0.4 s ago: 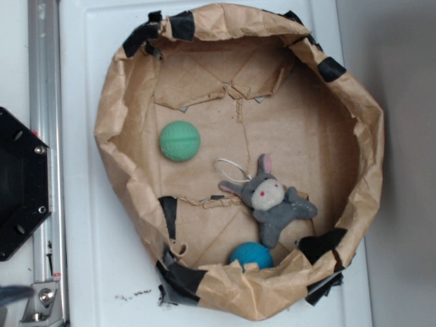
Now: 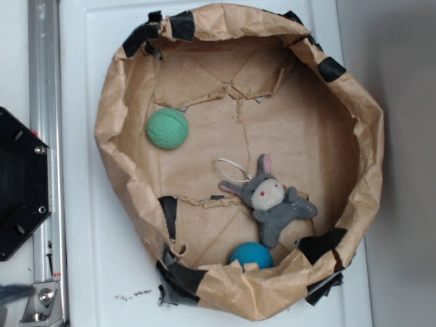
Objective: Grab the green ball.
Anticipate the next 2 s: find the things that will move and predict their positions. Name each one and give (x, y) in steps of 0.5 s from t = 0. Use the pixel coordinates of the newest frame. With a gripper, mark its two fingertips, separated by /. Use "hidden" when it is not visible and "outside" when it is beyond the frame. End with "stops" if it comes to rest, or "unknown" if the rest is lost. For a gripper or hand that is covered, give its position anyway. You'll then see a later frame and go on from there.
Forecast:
green ball: (168, 128) (171, 124) (175, 121) hidden hidden
robot's right gripper: outside (168, 89)/(176, 176) (199, 107)/(190, 170) (175, 115)/(166, 160) (194, 120)/(189, 146)

